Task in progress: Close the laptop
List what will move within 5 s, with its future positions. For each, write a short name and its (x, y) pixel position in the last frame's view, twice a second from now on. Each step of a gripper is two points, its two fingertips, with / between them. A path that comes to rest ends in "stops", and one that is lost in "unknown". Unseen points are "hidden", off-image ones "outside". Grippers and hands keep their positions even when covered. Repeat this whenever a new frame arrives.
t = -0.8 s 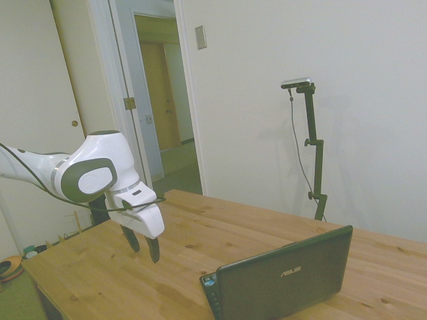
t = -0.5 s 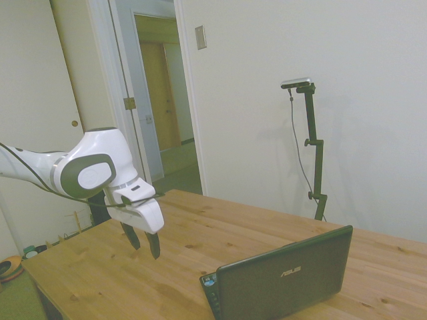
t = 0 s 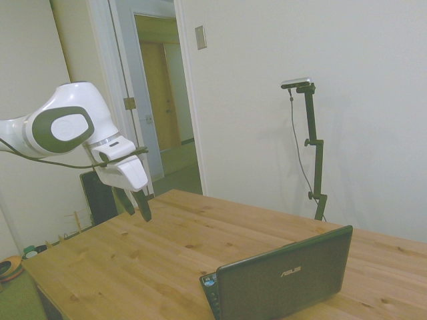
black ASUS laptop: (278, 279) (278, 279) (278, 279) (278, 279) (278, 279) (278, 279) (278, 279) (277, 278) (275, 277) (271, 280) (268, 283)
gripper: (149, 219)/(134, 214) (192, 233)/(180, 220) (255, 252)/(238, 229) outside/(293, 282) outside/(337, 295) (362, 316)/(327, 284) (326, 286)/(307, 272) (298, 264)/(296, 262) (295, 258)/(295, 258) (294, 256)/(294, 256) (286, 272)/(286, 272)

